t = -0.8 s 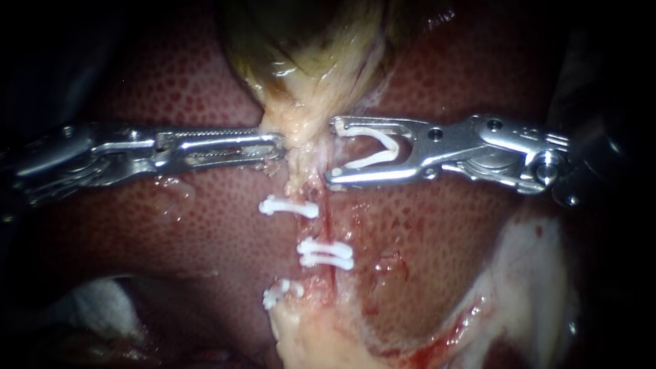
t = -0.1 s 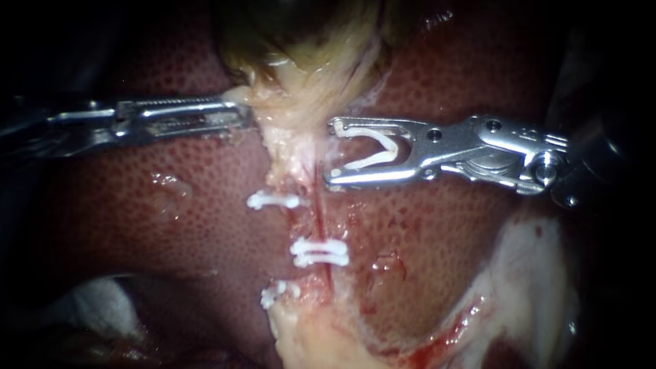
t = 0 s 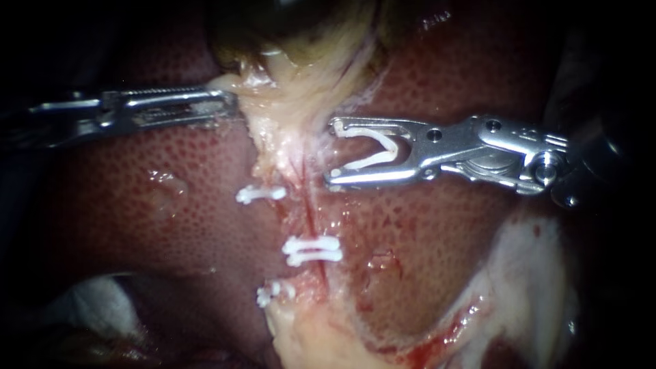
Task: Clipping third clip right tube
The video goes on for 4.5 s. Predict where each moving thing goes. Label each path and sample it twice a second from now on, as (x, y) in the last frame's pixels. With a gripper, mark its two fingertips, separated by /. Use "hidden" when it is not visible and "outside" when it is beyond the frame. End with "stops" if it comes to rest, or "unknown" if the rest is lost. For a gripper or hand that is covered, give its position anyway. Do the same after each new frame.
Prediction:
white surgical clip: (369, 147) (368, 147) (338, 191) (320, 205) (301, 219) (293, 220) (284, 221) (282, 219) (281, 217) (286, 215)
left gripper: (235, 92)/(237, 109) (209, 76)/(211, 93) (210, 76)/(212, 93) (213, 79)/(215, 96) (215, 82)/(217, 99) (216, 82)/(218, 99) (217, 82)/(219, 99) stops
right gripper: (329, 125)/(325, 180) (328, 125)/(324, 180) (309, 166)/(302, 218) (292, 183)/(284, 233) (275, 201)/(265, 247) (264, 203)/(257, 249) (253, 206)/(248, 250) (247, 212)/(244, 239) (244, 216)/(242, 230) (248, 213)/(246, 228)

